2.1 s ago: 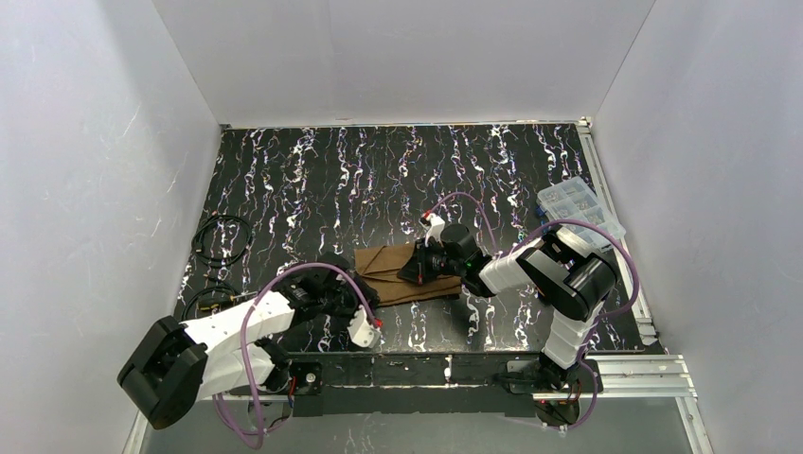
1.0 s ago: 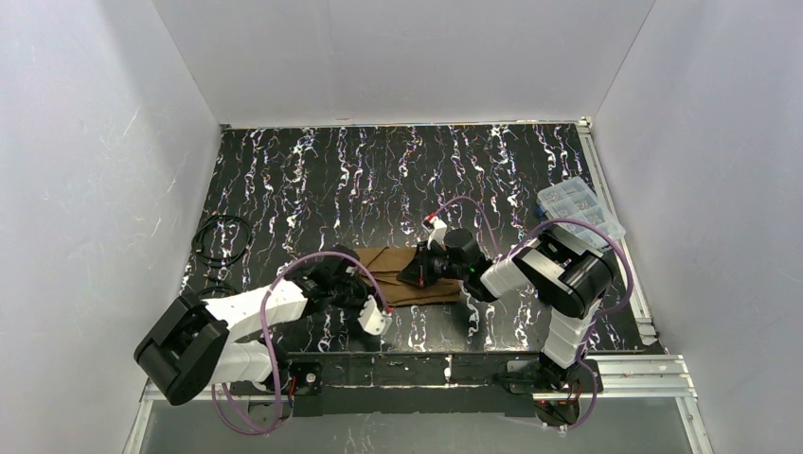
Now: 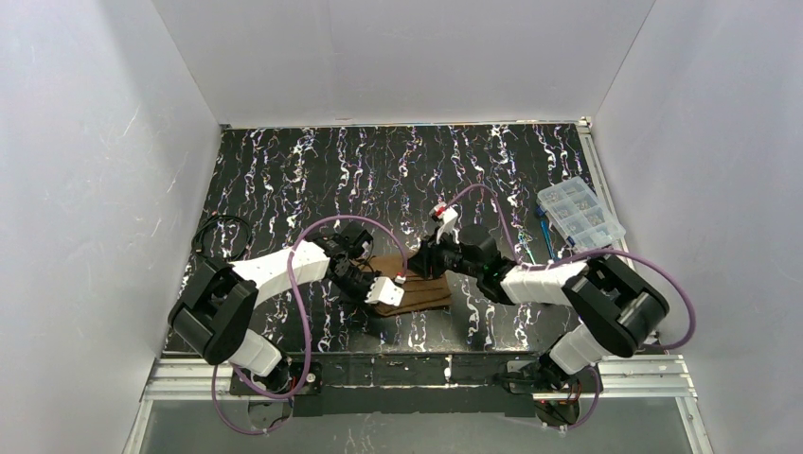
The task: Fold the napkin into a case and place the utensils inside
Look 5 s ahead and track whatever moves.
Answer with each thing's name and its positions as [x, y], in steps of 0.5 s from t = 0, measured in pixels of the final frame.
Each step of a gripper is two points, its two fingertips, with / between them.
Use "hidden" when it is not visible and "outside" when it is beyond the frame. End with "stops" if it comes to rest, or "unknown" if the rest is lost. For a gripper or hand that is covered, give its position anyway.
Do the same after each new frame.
left gripper: [375, 312]/[380, 303] [375, 312]/[380, 303] [373, 296]/[378, 290] [370, 289]/[375, 284] [367, 283]/[372, 278] [364, 281]/[369, 276] [360, 280]/[366, 275] [349, 278]/[363, 272] [330, 277]/[362, 271] [329, 288]/[360, 284] [331, 292]/[362, 289]
right gripper: [406, 263]/[412, 271] [406, 257]/[412, 263] [398, 286]/[418, 300] [386, 301]/[406, 316] [380, 296]/[398, 316] [378, 292]/[396, 309] [376, 289]/[392, 307] [371, 287]/[387, 306] [364, 291]/[383, 310] [363, 289]/[381, 304] [368, 283]/[380, 297]

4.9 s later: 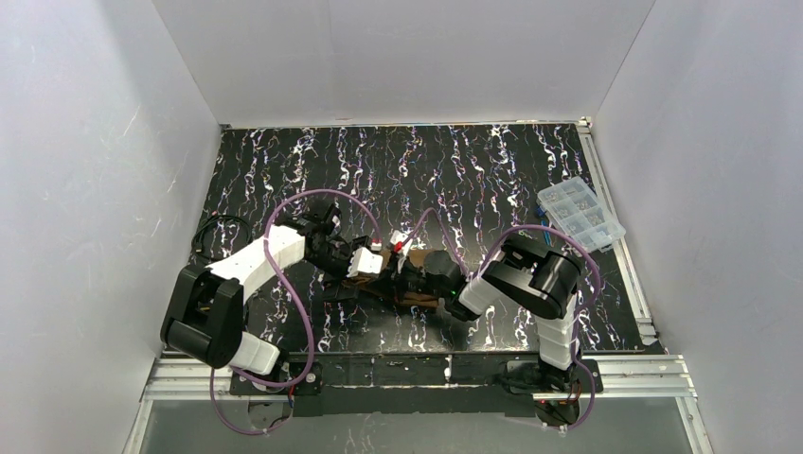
left gripper: [329, 293]/[360, 290] [349, 282]/[373, 285] [353, 283]/[380, 293] [356, 288]/[381, 291] [353, 281]/[380, 284] [341, 267]/[371, 259] [336, 254]/[367, 237] [340, 254]/[373, 238] [342, 243]/[376, 225] [346, 270]/[381, 253] [348, 270]/[381, 253]
right gripper: [368, 283]/[380, 297] [369, 283]/[381, 296] [370, 285]/[381, 298] [359, 294]/[374, 313] [363, 283]/[375, 295] [366, 281]/[374, 289] stops

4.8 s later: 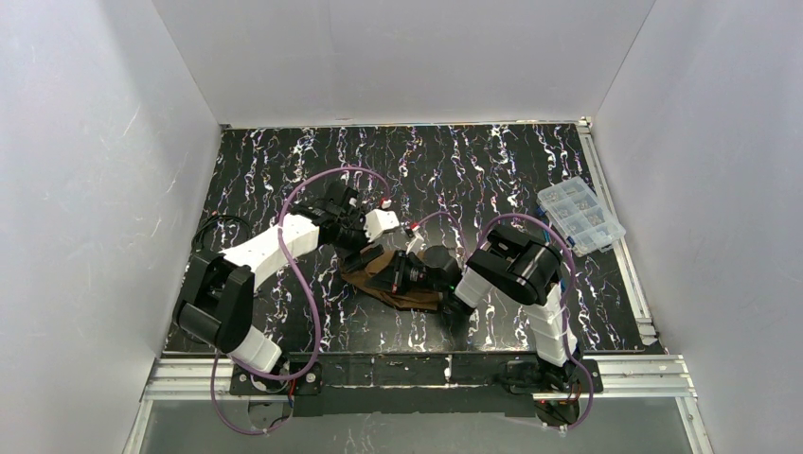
left gripper: [346, 271]/[381, 252] [350, 267]/[379, 256] [350, 264]/[378, 252] [350, 262]/[377, 250] [348, 262]/[376, 252] [348, 262]/[375, 253] [349, 262]/[375, 252] [349, 260]/[378, 247] [350, 266]/[381, 255] [360, 266]/[387, 263] [365, 267]/[391, 267]

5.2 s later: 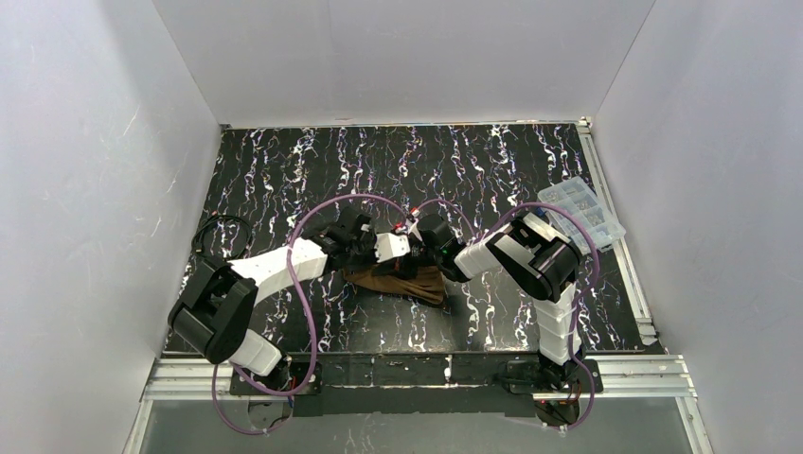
left gripper: [366, 267]/[393, 267] [355, 250]/[387, 239] [353, 271]/[384, 261] [357, 272]/[390, 268] [358, 272]/[390, 268] [356, 266]/[386, 255] [348, 267]/[377, 256] stops

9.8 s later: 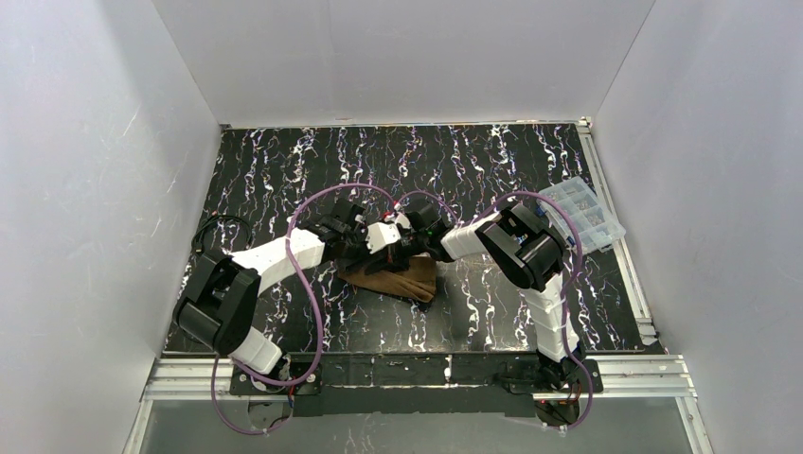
right gripper: [364, 270]/[370, 273] [364, 268]/[370, 272] [364, 266]/[370, 271] [364, 267]/[370, 271] [364, 268]/[370, 272] [363, 270]/[369, 273] [362, 266]/[368, 269] [360, 261]/[367, 265] [359, 267]/[366, 270] [363, 263]/[370, 268] [375, 247]/[383, 253]

